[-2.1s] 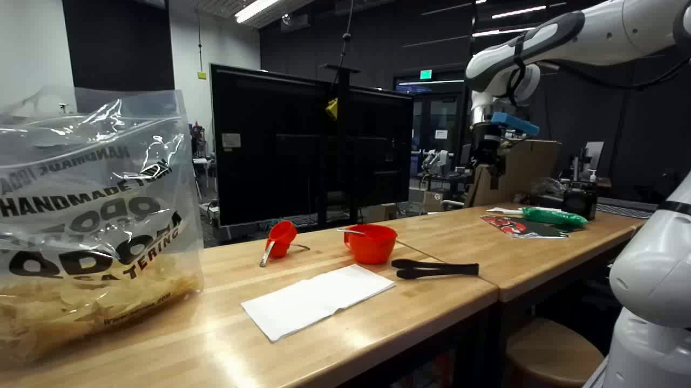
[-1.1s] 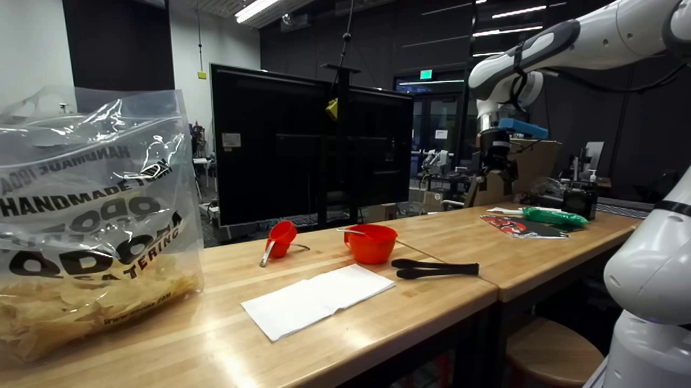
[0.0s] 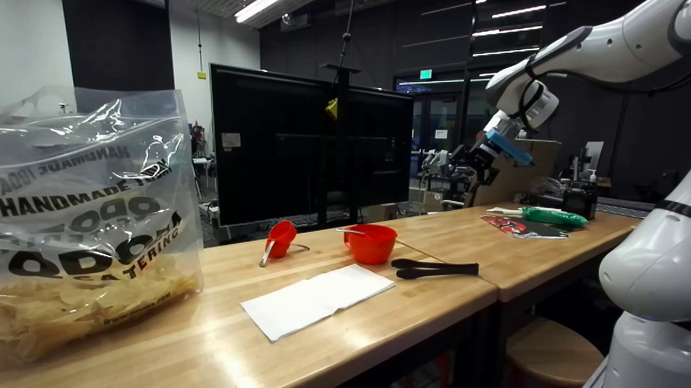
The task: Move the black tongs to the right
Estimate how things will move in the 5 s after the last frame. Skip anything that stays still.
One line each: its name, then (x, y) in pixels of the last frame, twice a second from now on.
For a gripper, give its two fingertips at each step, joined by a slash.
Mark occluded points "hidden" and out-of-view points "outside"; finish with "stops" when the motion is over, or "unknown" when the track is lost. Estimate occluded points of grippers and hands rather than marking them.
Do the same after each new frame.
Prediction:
gripper: (470, 192)/(448, 178) (461, 204)/(438, 191) (469, 212)/(445, 204) (469, 218)/(444, 211) (469, 218)/(444, 211) (479, 221)/(457, 216) (489, 218)/(474, 219) (463, 225)/(458, 234) (436, 216)/(434, 230) (440, 214)/(439, 226) (448, 232)/(456, 245)

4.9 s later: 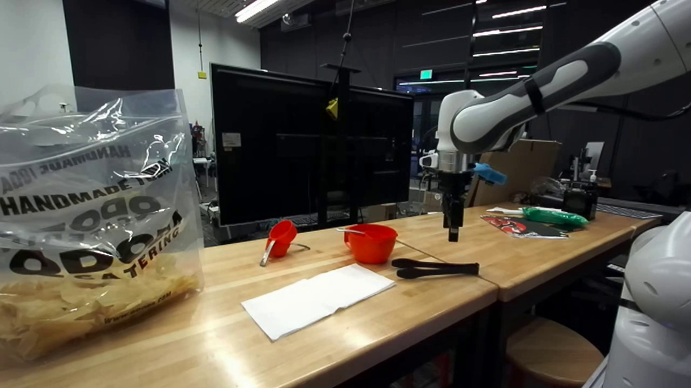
gripper: (447, 227)/(453, 239) (450, 245)/(463, 258) (449, 253)/(465, 265) (446, 257)/(463, 269) (443, 262)/(460, 274) (442, 264)/(459, 276) (439, 264)/(457, 276) (439, 264)/(457, 277) (441, 269)/(456, 280) (445, 277)/(450, 280) (446, 277)/(446, 277)

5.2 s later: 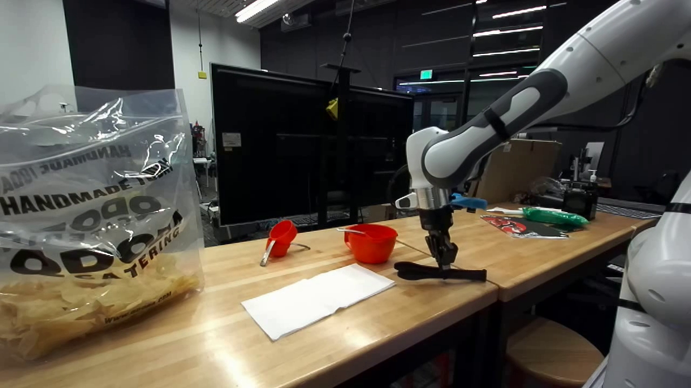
black tongs: (438, 273) (435, 263) (437, 252) (448, 241) (455, 232) (448, 220) (439, 213) (431, 210) (425, 212) (425, 217) (424, 221)
gripper: (445, 276)/(446, 277) (441, 266)/(442, 267) (441, 255)/(442, 256) (452, 245)/(453, 245) (458, 235)/(458, 235) (450, 223)/(450, 224) (441, 216)/(441, 216) (431, 212)/(431, 212) (427, 213)/(427, 214) (426, 219)/(426, 220) (426, 222)/(425, 223)

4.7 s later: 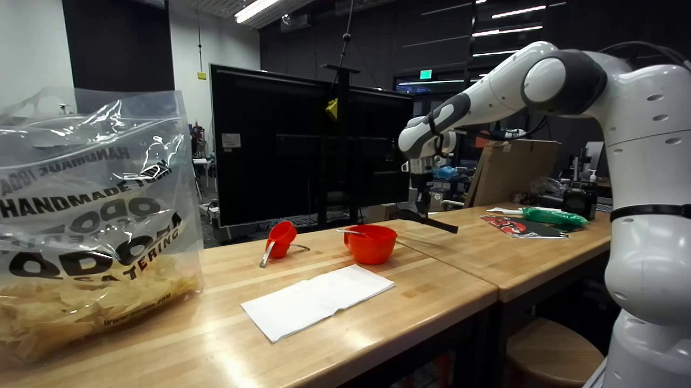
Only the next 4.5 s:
gripper: (426, 222)/(425, 222) (425, 222)/(425, 222) (424, 221)/(423, 223) (425, 218)/(420, 222) (425, 217)/(418, 221) (433, 212)/(425, 217) (447, 225)/(443, 232) (448, 236)/(444, 247) stops

